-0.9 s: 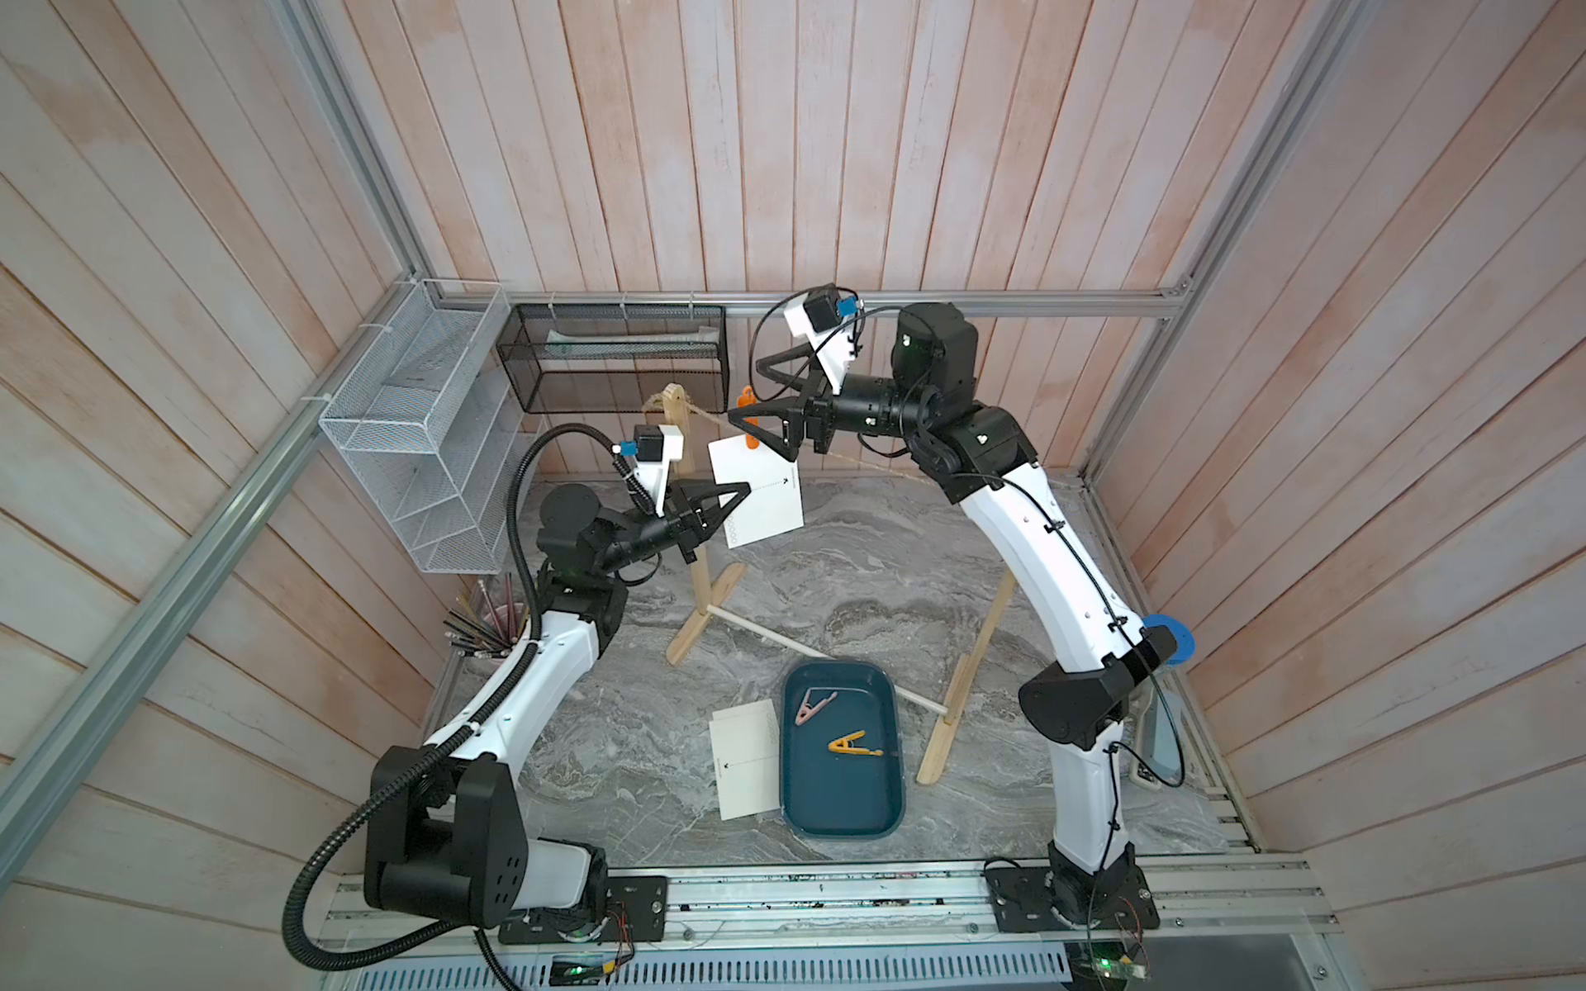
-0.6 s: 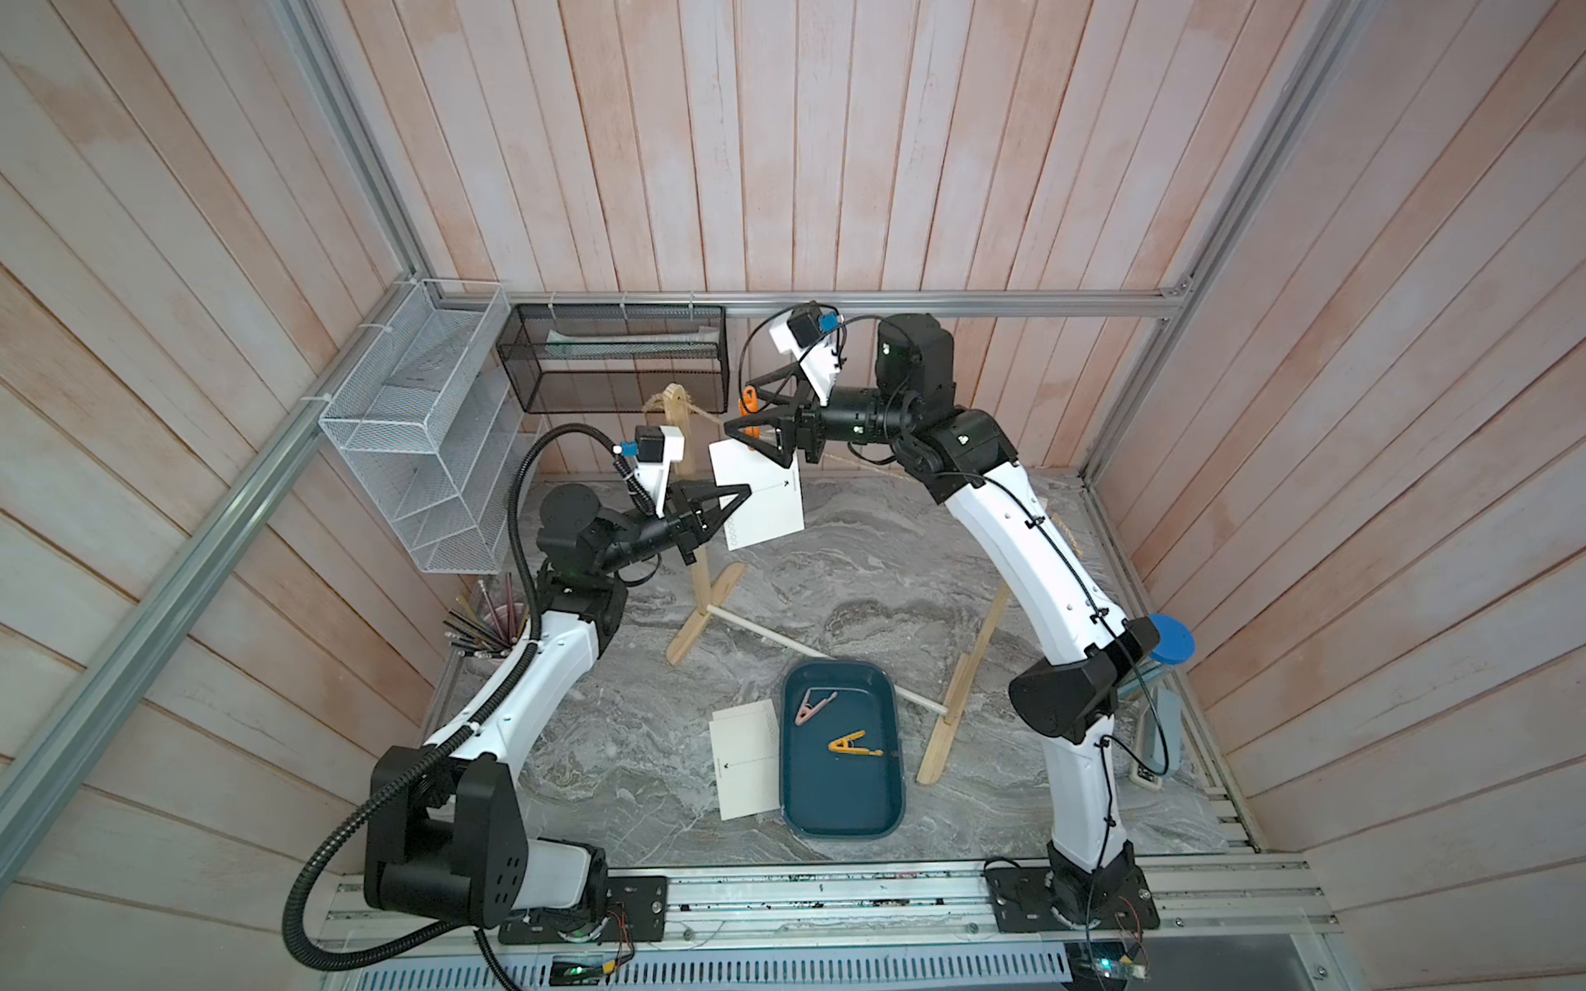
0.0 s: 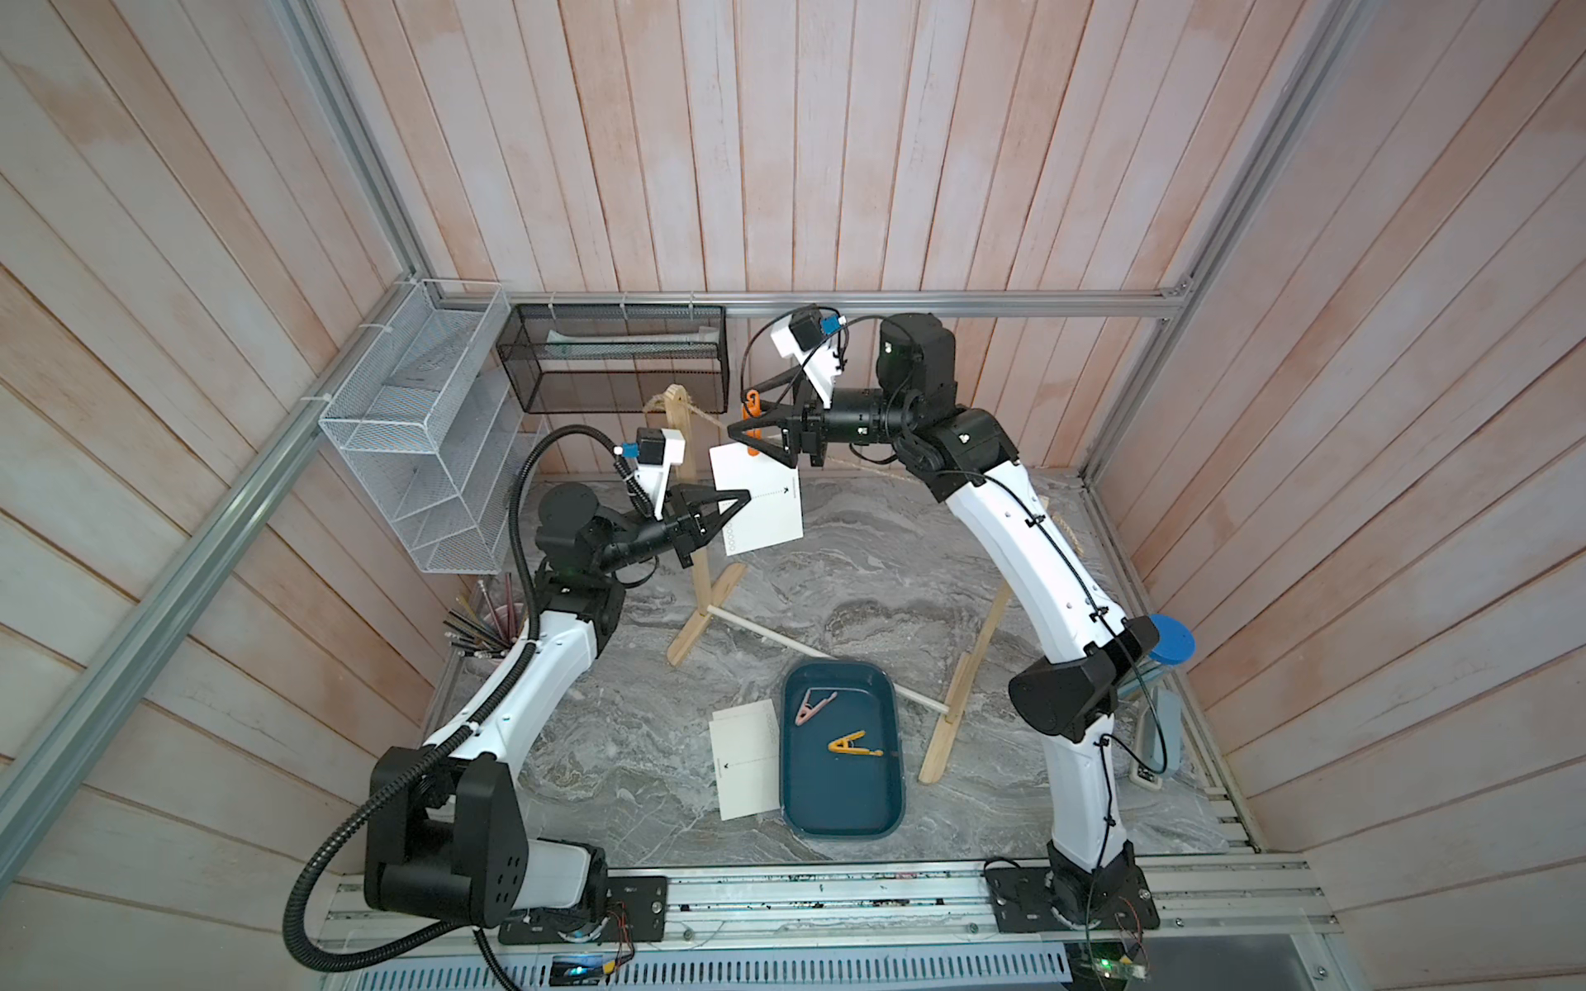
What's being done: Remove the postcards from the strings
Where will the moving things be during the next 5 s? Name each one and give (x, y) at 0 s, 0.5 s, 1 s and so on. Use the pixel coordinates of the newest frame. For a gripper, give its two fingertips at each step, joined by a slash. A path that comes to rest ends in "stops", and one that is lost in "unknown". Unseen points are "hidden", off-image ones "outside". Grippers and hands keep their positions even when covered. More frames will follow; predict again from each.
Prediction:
white postcard: (756, 495) (754, 497) (753, 498) (752, 498) (746, 505) (742, 513) (730, 541) (725, 618) (744, 701) (752, 743) (740, 739)
orange clothespin: (753, 421) (755, 427) (754, 429) (753, 422) (762, 391) (775, 361) (795, 422) (814, 576) (811, 706) (821, 741) (823, 748)
robot's left gripper: (748, 495)/(748, 495) (747, 497)/(747, 497) (745, 498)/(745, 498) (744, 498)/(744, 499) (737, 509)/(737, 509) (735, 516)/(735, 516) (714, 529)/(714, 529) (702, 603)/(703, 603) (736, 697)/(737, 697) (740, 740)/(740, 740) (727, 731)/(727, 730)
robot's right gripper: (729, 431)/(740, 399) (732, 429)/(738, 406) (733, 424)/(737, 410) (735, 415)/(736, 410) (742, 376)/(745, 371) (759, 340)/(763, 335) (768, 413)/(773, 405) (800, 575)/(803, 567) (803, 688)/(808, 683) (810, 724)/(815, 721) (809, 727)/(814, 724)

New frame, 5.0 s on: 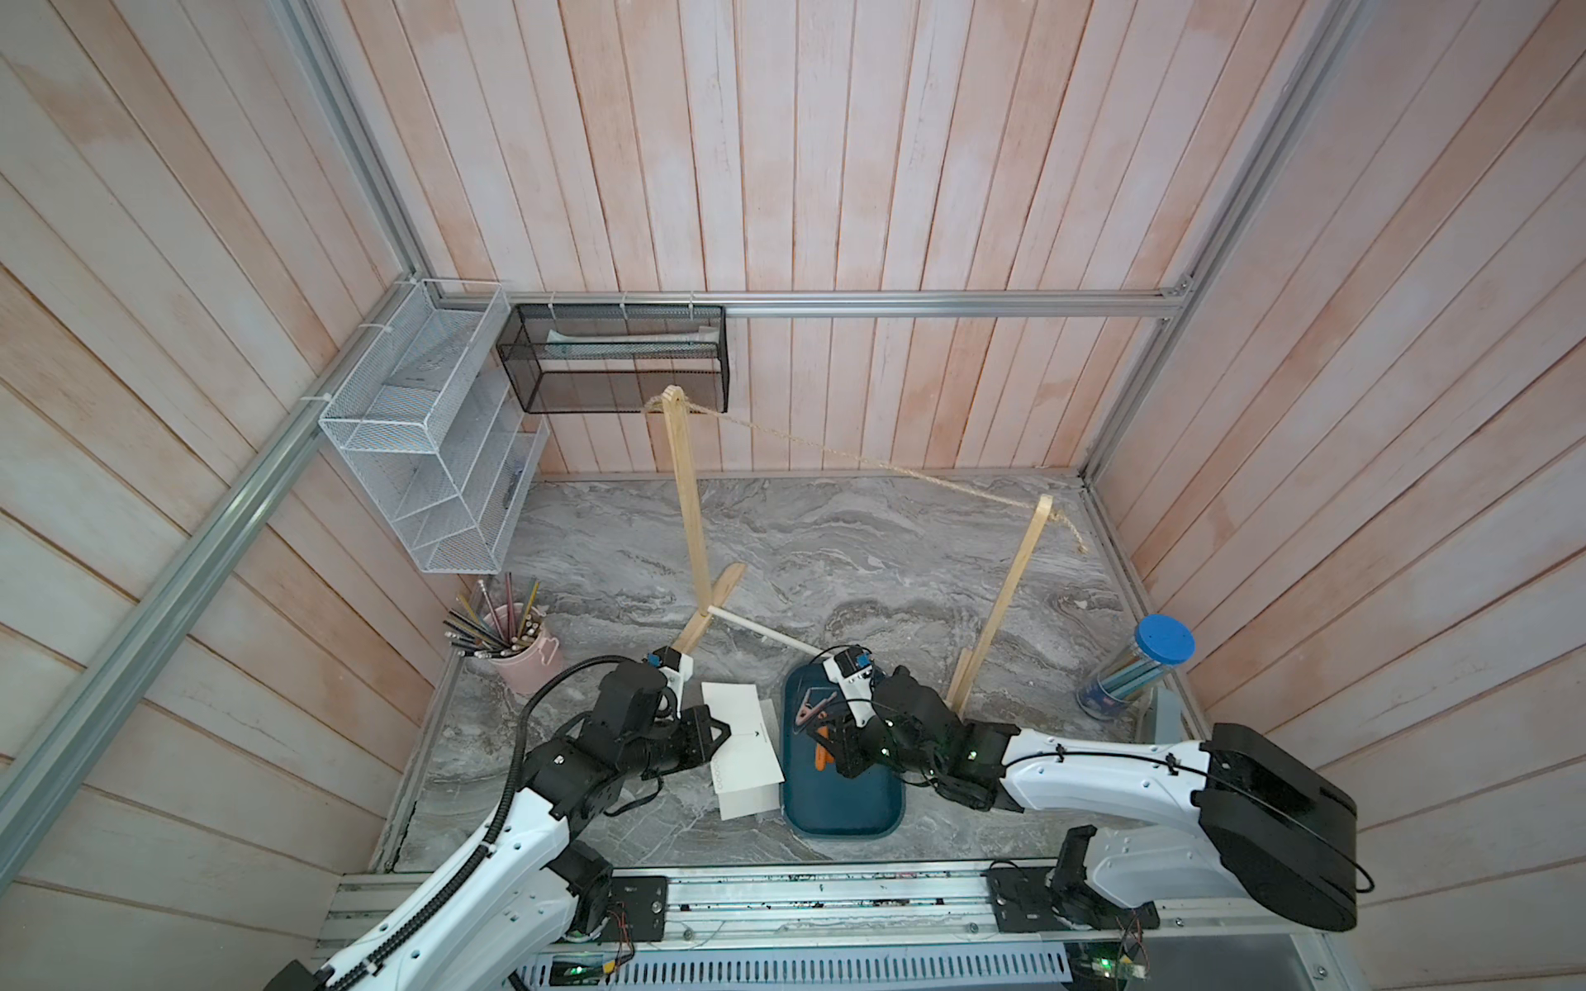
robot's left gripper: (728, 733)/(728, 733) (725, 738)/(726, 738) (704, 727)/(729, 718) (681, 696)/(710, 685) (672, 676)/(701, 663) (676, 666)/(705, 654) (654, 647)/(682, 632) (597, 602)/(633, 586) (564, 609)/(609, 596) (564, 602)/(613, 592) (575, 602)/(636, 595)
robot's right gripper: (809, 727)/(814, 724) (809, 727)/(814, 724) (811, 715)/(843, 702) (867, 684)/(906, 680) (938, 691)/(977, 706) (969, 718)/(1010, 741) (1016, 658)/(1052, 687) (1024, 588)/(1078, 610) (1031, 582)/(1089, 600) (1027, 608)/(1091, 624) (1026, 599)/(1090, 613)

